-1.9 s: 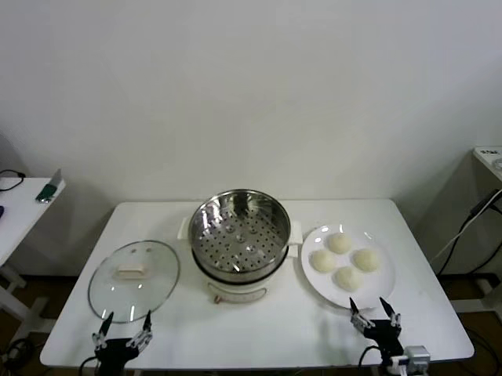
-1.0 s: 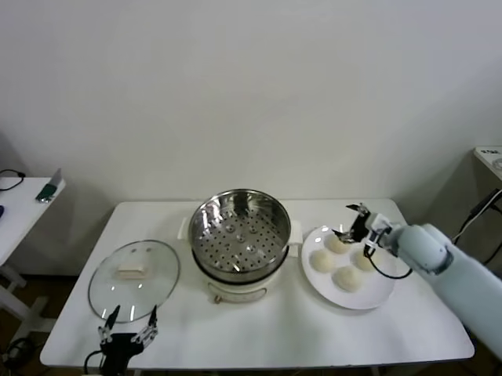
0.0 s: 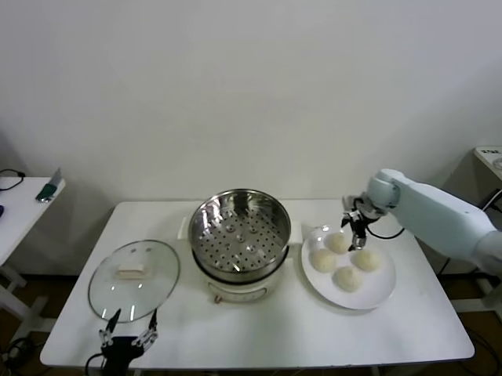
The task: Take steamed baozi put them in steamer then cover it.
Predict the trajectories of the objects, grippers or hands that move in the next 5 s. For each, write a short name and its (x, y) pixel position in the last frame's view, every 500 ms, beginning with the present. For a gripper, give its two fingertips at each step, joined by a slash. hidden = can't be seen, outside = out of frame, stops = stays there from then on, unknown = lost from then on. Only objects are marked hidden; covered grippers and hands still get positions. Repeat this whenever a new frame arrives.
white baozi: (339, 243) (337, 242) (337, 234) (309, 221) (261, 211) (248, 212) (243, 217) stops
robot's right gripper: (343, 230)/(349, 254) (340, 232)/(345, 253) (337, 224)/(343, 242) (290, 178)/(306, 195) (243, 207)/(266, 214) (240, 214)/(262, 218) (233, 214)/(256, 218) (242, 189)/(270, 200) (316, 188)/(333, 212) (338, 232)/(346, 259) (328, 246)/(333, 272)

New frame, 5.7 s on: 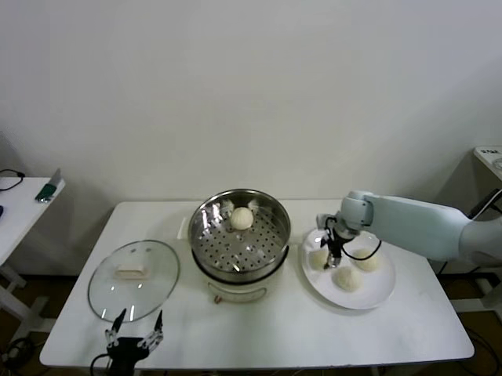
white baozi: (321, 259) (325, 240) (304, 203) (247, 202) (222, 228) (217, 235) stops
white baozi: (347, 278) (347, 278) (347, 278) (347, 278) (347, 278) (347, 278) (347, 278) (347, 278) (347, 278) (347, 268) (347, 251)
robot's left gripper: (124, 308)/(160, 309) (126, 307)/(161, 307) (134, 303)/(168, 305) (133, 304)/(168, 306) (136, 307)/(171, 309) stops
robot's right gripper: (325, 249)/(328, 269) (331, 230)/(335, 249) (299, 178)/(302, 199) (238, 196)/(241, 218) (219, 222)/(224, 243) (219, 214)/(224, 240) (296, 200)/(303, 227) (351, 241)/(357, 269) (353, 260)/(358, 288) (349, 270)/(352, 290) (342, 233)/(348, 251)

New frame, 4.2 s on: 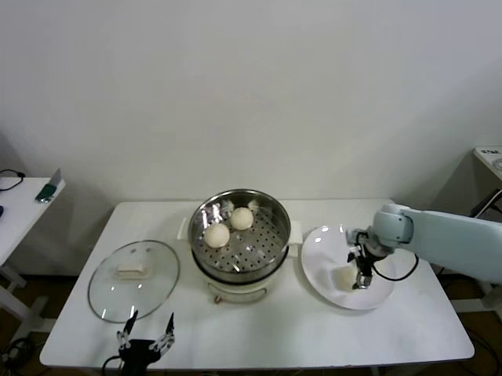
white baozi: (347, 278) (347, 261) (321, 235) (268, 205) (256, 226) (245, 246) (240, 258) stops
robot's right gripper: (351, 265)/(355, 291) (347, 267)/(350, 286) (321, 200)/(332, 217) (245, 214)/(266, 223) (235, 251)/(257, 254) (231, 259)/(255, 261) (236, 240)/(268, 248) (327, 201)/(348, 225) (372, 229)/(383, 255) (373, 245)/(381, 270) (368, 251)/(373, 269)

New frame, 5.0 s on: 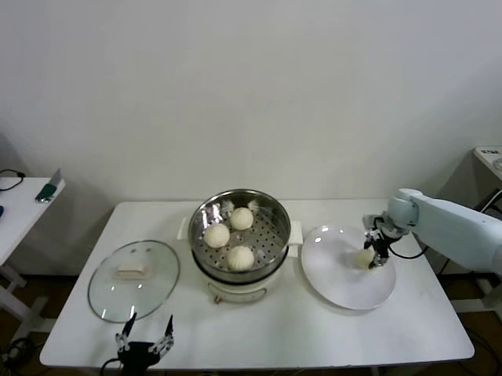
white baozi: (366, 259) (337, 217) (293, 200) (267, 219) (267, 232) (266, 235) stops
robot's left gripper: (135, 312)/(170, 314) (135, 309)/(170, 311) (133, 307)/(168, 309) (131, 307)/(166, 309) (133, 307)/(168, 309) (130, 304)/(166, 306) (122, 291)/(158, 293) (111, 278)/(149, 281) (98, 277)/(137, 281) (78, 269)/(115, 278) (104, 271)/(122, 285)
robot's right gripper: (368, 251)/(373, 269) (354, 213)/(358, 229) (285, 190)/(289, 209) (268, 217)/(272, 235) (270, 226)/(274, 244) (265, 216)/(271, 243) (264, 170)/(255, 196) (336, 159)/(313, 175) (378, 214)/(351, 224) (380, 255)/(351, 261) (381, 266)/(352, 270)

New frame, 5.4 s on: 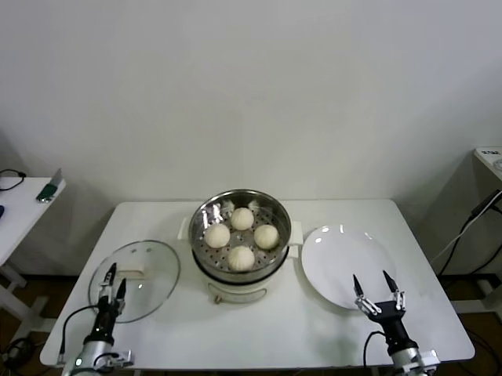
glass lid with cream handle: (134, 281) (134, 281) (134, 281) (121, 273) (119, 244) (159, 228) (215, 226) (243, 228) (242, 229) stops
robot's left gripper: (115, 264)/(125, 279) (121, 254)/(128, 267) (125, 259)/(127, 264) (112, 253)/(113, 254) (94, 219)/(95, 220) (143, 201)/(145, 203) (206, 199)/(207, 201) (236, 201)/(236, 203) (235, 202)/(235, 204) (233, 205)/(233, 207) (232, 204)/(233, 212)
robot's right gripper: (384, 272)/(354, 275) (385, 277)/(354, 279) (382, 277)/(352, 279) (384, 277)/(353, 279) (387, 275)/(355, 277) (384, 272)/(353, 274) (389, 273)/(357, 273) (397, 275)/(364, 274) (401, 276)/(368, 275) stops

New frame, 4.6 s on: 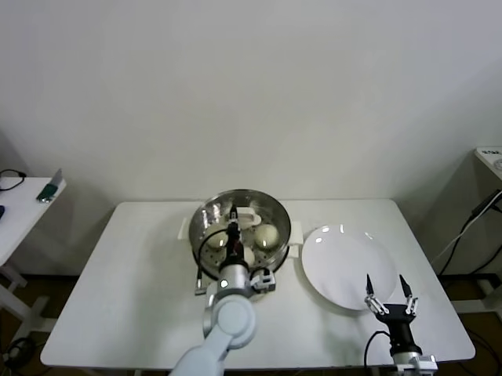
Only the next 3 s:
robot's left gripper: (232, 205)/(233, 207) (232, 203)/(235, 213) (213, 195)/(230, 217) (142, 219)/(176, 232) (119, 273)/(154, 275) (118, 288)/(153, 288) (120, 290)/(155, 290)
robot's right gripper: (400, 276)/(367, 275) (401, 280)/(369, 278) (396, 282)/(364, 280) (388, 280)/(357, 280) stops

